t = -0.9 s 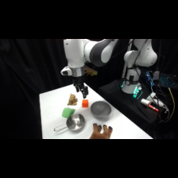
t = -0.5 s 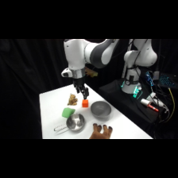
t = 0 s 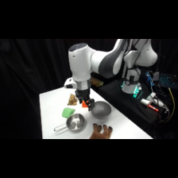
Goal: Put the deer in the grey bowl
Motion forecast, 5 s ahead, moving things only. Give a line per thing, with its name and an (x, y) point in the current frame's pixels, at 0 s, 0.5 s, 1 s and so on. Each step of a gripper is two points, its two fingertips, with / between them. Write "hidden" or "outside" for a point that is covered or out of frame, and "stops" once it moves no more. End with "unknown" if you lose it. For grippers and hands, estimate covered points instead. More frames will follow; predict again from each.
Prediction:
brown plush deer: (100, 135) (100, 135) (100, 135) (100, 135) (100, 135) (98, 136) (91, 132) (88, 124) (88, 114) (92, 106) (95, 105)
gripper: (81, 103)/(90, 110) (85, 115)/(96, 124) (88, 129)/(101, 139) (89, 136)/(101, 146) (91, 140)/(99, 147) (94, 141)/(95, 143) (89, 134)/(91, 135) (82, 123)/(84, 124) (83, 113)/(84, 114) (90, 106)/(92, 107) (92, 105)/(93, 106)

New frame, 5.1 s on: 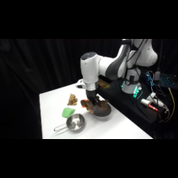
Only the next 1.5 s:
brown plush deer: (95, 105) (97, 107) (96, 109) (95, 111)
gripper: (92, 105)/(93, 106) (94, 107)/(95, 108) (93, 105)/(98, 110) (92, 101)/(98, 108)

